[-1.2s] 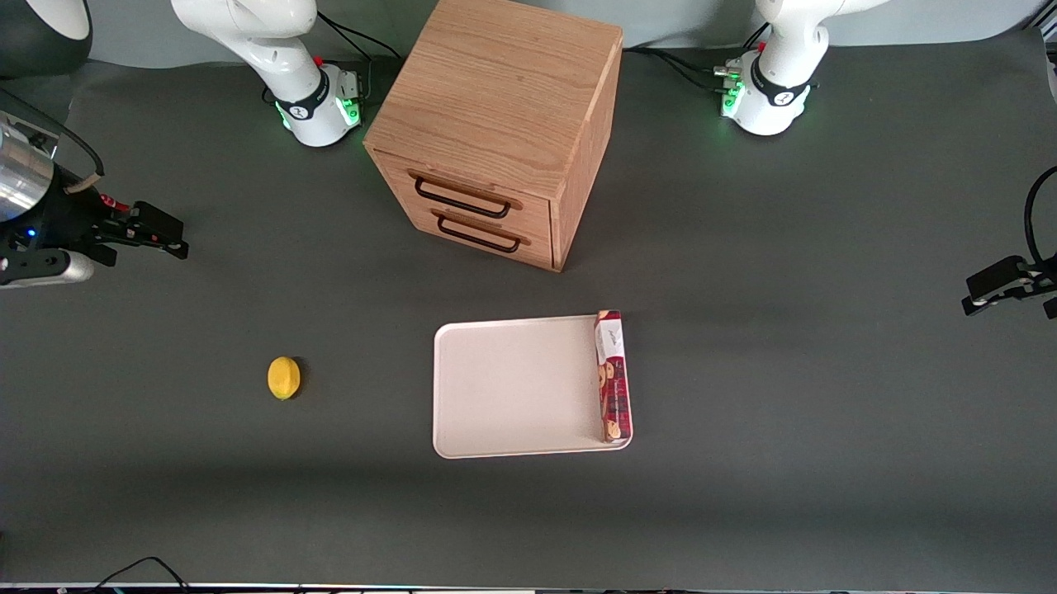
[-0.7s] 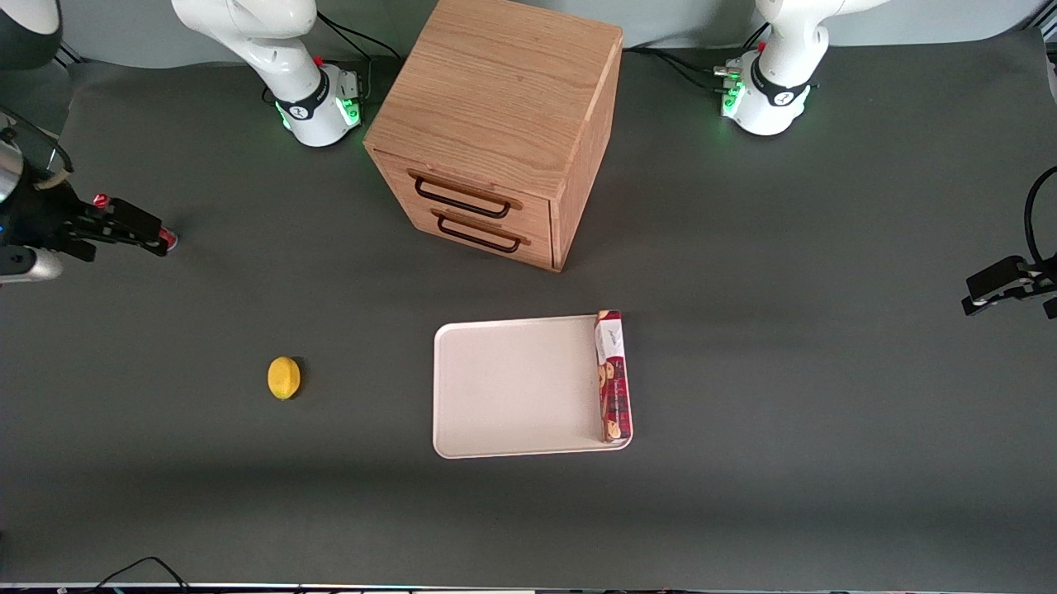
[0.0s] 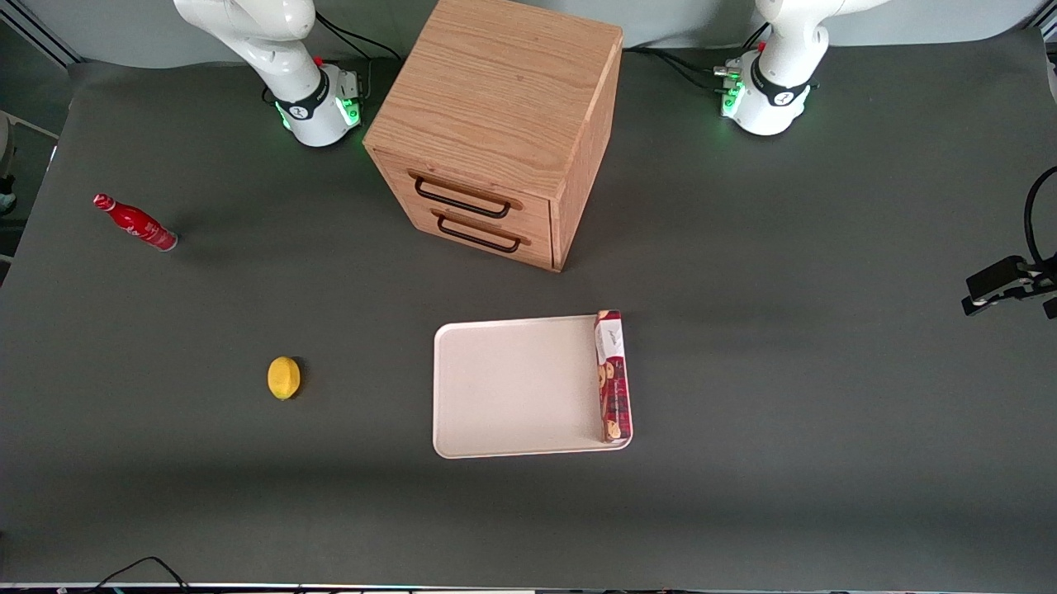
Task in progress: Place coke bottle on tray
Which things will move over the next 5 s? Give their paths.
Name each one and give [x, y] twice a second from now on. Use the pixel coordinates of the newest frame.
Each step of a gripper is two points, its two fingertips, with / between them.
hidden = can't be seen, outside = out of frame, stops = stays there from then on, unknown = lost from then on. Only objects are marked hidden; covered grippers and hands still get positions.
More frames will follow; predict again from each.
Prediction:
red coke bottle: [140, 226] [140, 226] [140, 226] [140, 226] [139, 227] [122, 232] [109, 246] [234, 286] [360, 327] [452, 356] [449, 356]
gripper: outside/[11, 190] [62, 212]/[108, 206] [88, 211]/[131, 206] [93, 207]/[129, 202] [106, 207]/[120, 205] [68, 208]/[84, 204] [53, 223]/[75, 216] [285, 271]/[305, 268] [407, 327]/[425, 329] [431, 337]/[452, 340] [396, 339]/[447, 347]

